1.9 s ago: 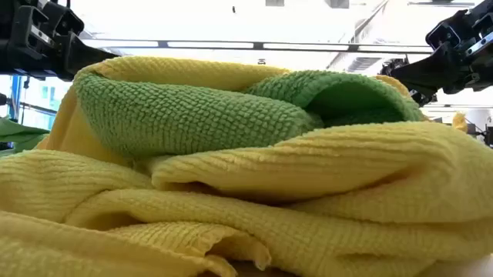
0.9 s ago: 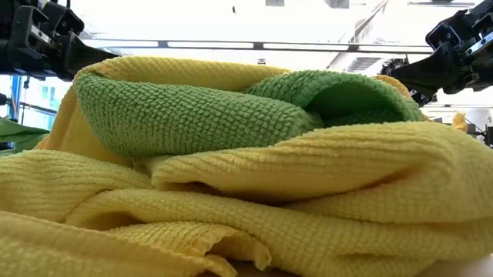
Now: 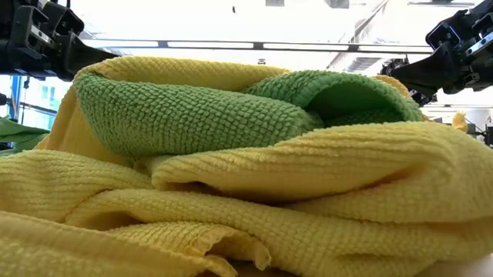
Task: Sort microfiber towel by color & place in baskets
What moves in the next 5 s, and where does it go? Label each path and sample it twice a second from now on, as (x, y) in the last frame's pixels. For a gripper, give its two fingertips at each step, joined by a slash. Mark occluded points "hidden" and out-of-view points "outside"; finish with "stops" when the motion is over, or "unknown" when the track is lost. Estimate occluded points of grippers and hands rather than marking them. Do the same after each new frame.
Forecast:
robot's right gripper: (389, 77)/(389, 77) (389, 77)/(389, 77) (389, 77)/(389, 77) (390, 17)/(390, 17) (381, 27)/(381, 27) (413, 77)/(414, 77) (419, 118)/(438, 119) (437, 176)/(465, 179) (455, 203)/(482, 204) (470, 181)/(474, 181) (403, 75)/(403, 75)

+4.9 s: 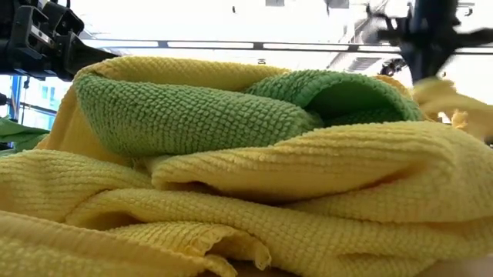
yellow microfiber towel: (461, 117) (349, 98) (260, 83) hidden hidden hidden hidden hidden hidden hidden hidden
robot's left gripper: (126, 63)/(126, 63) (126, 63)/(126, 63) (126, 63)/(126, 63) (126, 63)/(126, 63) (126, 63)/(126, 63) (126, 63)/(126, 63) (126, 63)/(126, 63) (126, 63)/(126, 63) (126, 63)/(126, 63) (127, 48)/(127, 48) (152, 32)/(152, 32)
robot's right gripper: (418, 94)/(418, 94) (331, 43)/(331, 43) (254, 73)/(254, 73) (251, 133)/(251, 133) (249, 152)/(252, 152) (241, 139)/(252, 142) (245, 98)/(255, 99) (227, 58)/(238, 62) (270, 3)/(282, 8) outside (404, 37)/(404, 37)

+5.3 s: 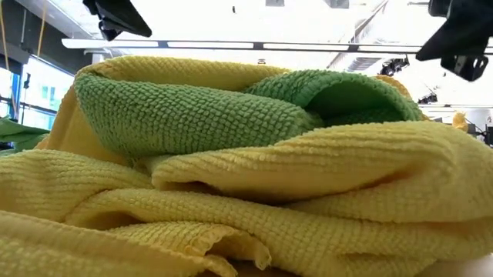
green microfiber towel: (22, 140) (22, 140) (22, 140) (22, 142) (36, 125) (90, 80) (173, 46) (223, 54) (251, 89) hidden hidden
robot's left gripper: (151, 36)/(151, 36) (109, 74)/(109, 74) (91, 109)/(87, 105) (46, 152)/(53, 154) (57, 125)/(57, 125) (101, 5)/(101, 4) outside outside (250, 63)/(250, 63) (255, 133)/(256, 133) (262, 154)/(279, 155)
robot's right gripper: (418, 60)/(418, 60) (417, 74)/(417, 74) (406, 72)/(406, 72) (403, 71)/(403, 71) (403, 71)/(403, 71) (404, 71)/(404, 71) (405, 75)/(405, 75) (412, 78)/(412, 78) (419, 78)/(419, 78) stops

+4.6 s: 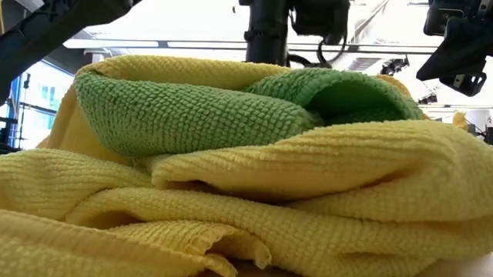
robot's left gripper: (256, 143)/(259, 143) (265, 154)/(284, 155) (271, 122)/(292, 119) (274, 91)/(289, 85) (278, 62)/(280, 60) (223, 44)/(223, 41) (162, 15)/(161, 11) (153, 3)/outside (153, 3)/outside outside outside
robot's right gripper: (419, 78)/(419, 78) (419, 78)/(419, 78) (419, 78)/(419, 78) (412, 71)/(412, 71) (399, 55)/(399, 55) (467, 28)/(467, 28) outside outside outside outside outside

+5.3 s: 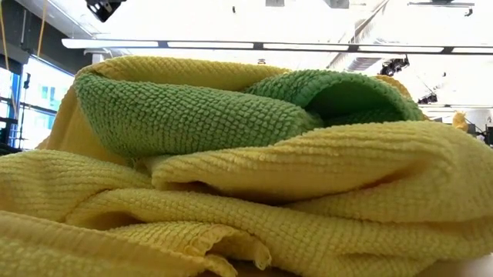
yellow microfiber towel: hidden (364, 40) (290, 45) (262, 54) hidden hidden hidden hidden hidden hidden hidden
robot's left gripper: outside outside (119, 2)/outside (120, 5)/(118, 2) (117, 1)/outside (117, 3)/(115, 0) (116, 4)/(115, 2) (116, 4)/(115, 2) (117, 5)/(115, 2) (114, 10)/(113, 8) (113, 10)/(112, 7)
robot's right gripper: outside outside outside (269, 36)/(269, 36) (270, 85)/(270, 85) (266, 80)/(266, 80) (274, 100)/(274, 100) (274, 131)/(274, 131) (275, 146)/(275, 146) (271, 148)/(276, 149) (263, 123)/(270, 125)

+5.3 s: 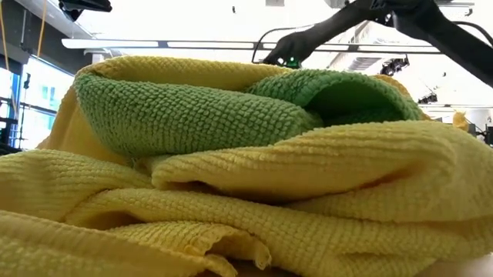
robot's left gripper: (113, 10)/(112, 7) (113, 10)/(112, 7) (113, 10)/(112, 8) (125, 25)/(124, 23) (151, 6)/(151, 5) (158, 9)/(158, 9) (119, 40)/(119, 40) (102, 53)/(110, 51) (115, 67)/(121, 66) (99, 117)/(105, 115) (76, 164)/(83, 163)
robot's right gripper: (269, 149)/(276, 149) (266, 124)/(273, 125) (266, 79)/(274, 83) (328, 48)/(337, 57) (384, 64)/(390, 74) (430, 44)/(430, 58) (436, 44)/(435, 57) (428, 43)/(427, 56) (422, 42)/(422, 54) (414, 40)/(416, 53) (410, 38)/(412, 51)

